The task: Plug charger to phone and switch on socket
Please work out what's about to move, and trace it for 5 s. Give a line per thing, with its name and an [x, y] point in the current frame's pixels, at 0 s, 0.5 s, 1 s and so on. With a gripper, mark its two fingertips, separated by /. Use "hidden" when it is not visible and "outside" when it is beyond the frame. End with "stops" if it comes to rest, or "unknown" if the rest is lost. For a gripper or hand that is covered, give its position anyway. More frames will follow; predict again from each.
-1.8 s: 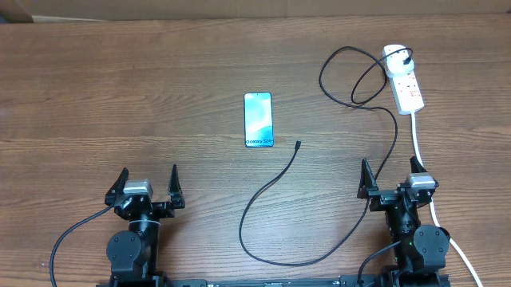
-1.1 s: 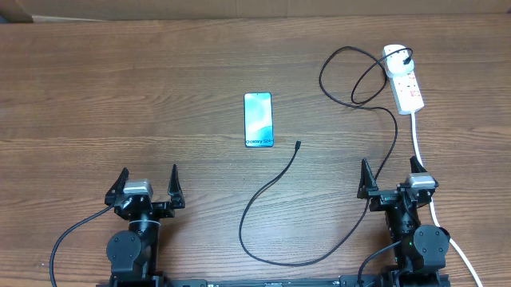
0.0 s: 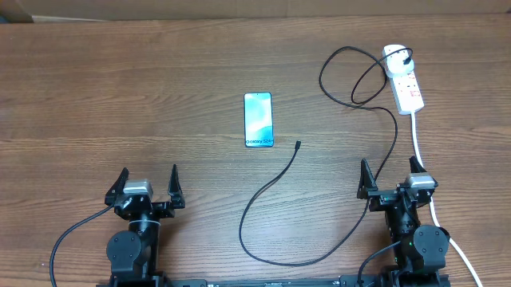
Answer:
robot's left gripper: [129, 170]/[173, 168] [129, 170]/[173, 168] [129, 170]/[173, 168] [129, 170]/[173, 168] [131, 170]/[175, 168] [156, 169]/[187, 168] [155, 162]/[193, 172] [151, 151]/[192, 148] [165, 154]/[209, 153] [168, 152]/[213, 144] [199, 150]/[241, 146]

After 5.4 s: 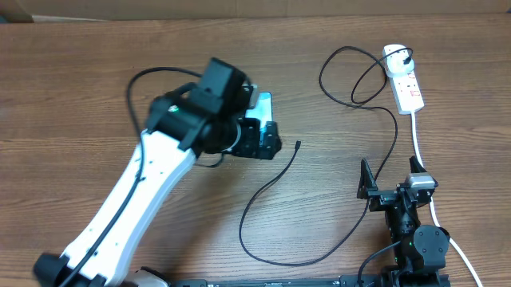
robot's left gripper: [240, 143]/[281, 147] [239, 130]/[279, 131] [243, 117]/[281, 114] [243, 116]/[279, 111] [241, 122]/[276, 118] [241, 123]/[276, 121] [241, 123]/[276, 121] [239, 122]/[273, 120] [240, 121]/[275, 119] stops

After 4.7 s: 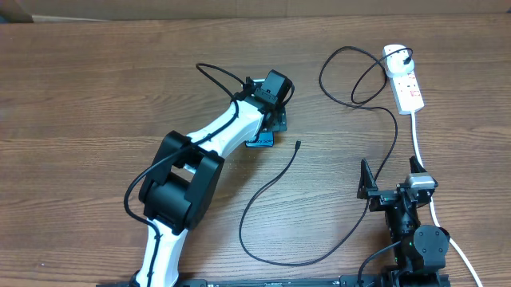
blue-screen smartphone: [259, 120] [259, 120] [259, 120] [259, 120] [259, 120] [259, 125] [260, 138] [262, 138] [269, 125] [272, 112] [255, 99]
robot's left gripper: [240, 123]/[274, 121] [245, 121]/[274, 119] [245, 122]/[273, 120] [243, 122]/[275, 120] [247, 122]/[272, 120] [245, 125]/[270, 124] [250, 140]/[275, 138] [252, 142]/[272, 132] [265, 137]/[280, 121] [270, 122]/[276, 96] [255, 111]/[256, 83]

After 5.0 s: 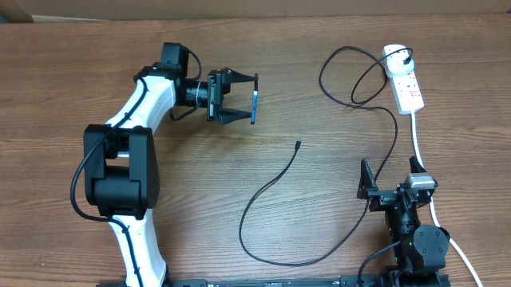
robot's right gripper: [365, 161]/[409, 158] [365, 161]/[409, 158] [365, 161]/[409, 158] [365, 161]/[409, 158] [365, 161]/[409, 158] [364, 161]/[408, 158] [315, 212]/[341, 173] [321, 245]/[342, 192] [355, 153]/[394, 132] [309, 135]/[342, 135] [252, 105]/[291, 107]

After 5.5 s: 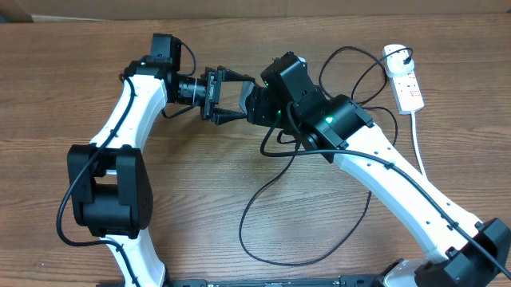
blue-screen smartphone: [250, 99] [252, 101] [251, 102] [250, 102] [252, 102] [256, 100] [259, 99] [283, 88] [271, 79] [236, 72] [232, 67]
robot's left gripper: [249, 112]/[254, 83] [252, 116]/[258, 88] [251, 117]/[258, 89] [251, 118]/[258, 90] [252, 118]/[259, 90] [252, 120]/[260, 89] [248, 116]/[261, 81] [223, 91]/[242, 73] [116, 171]/[157, 145] [169, 130]/[190, 91] [228, 86]/[239, 53]
robot's right gripper: [251, 102]/[277, 107] [253, 107]/[275, 111] [258, 110]/[269, 111] [259, 110]/[267, 112] [260, 111]/[265, 112] [262, 112]/[263, 112] [270, 110]/[270, 110] [298, 95]/[298, 95] [273, 77]/[273, 77] [258, 76]/[258, 76] [252, 66]/[253, 66]

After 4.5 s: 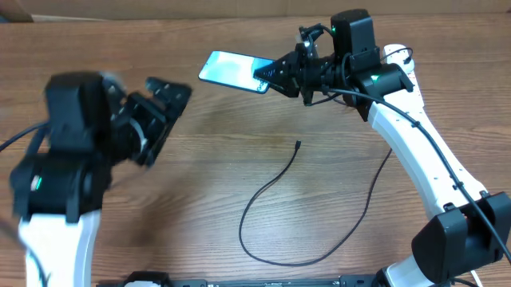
blue-screen smartphone: [236, 72] [232, 67] [228, 62] [221, 60] [216, 60] [212, 60] [213, 60] [207, 68] [185, 105] [224, 107] [226, 109]
robot's left gripper: [169, 130]/[190, 91] [228, 86]/[239, 53] [228, 76]/[233, 53] [222, 71]/[225, 52] [218, 69]/[221, 53] [217, 67]/[219, 54] [217, 61]/[217, 60] [209, 66]/[209, 66] [176, 100]/[176, 100] [231, 112]/[232, 112] [220, 110]/[220, 110]
robot's right gripper: [258, 76]/[258, 76] [252, 66]/[253, 66] [251, 66]/[251, 66] [236, 67]/[236, 67] [236, 67]/[236, 67] [232, 69]/[232, 69] [231, 68]/[231, 69] [217, 61]/[232, 97] [268, 107]/[301, 129] [292, 118]/[328, 136] [304, 116]/[340, 131]

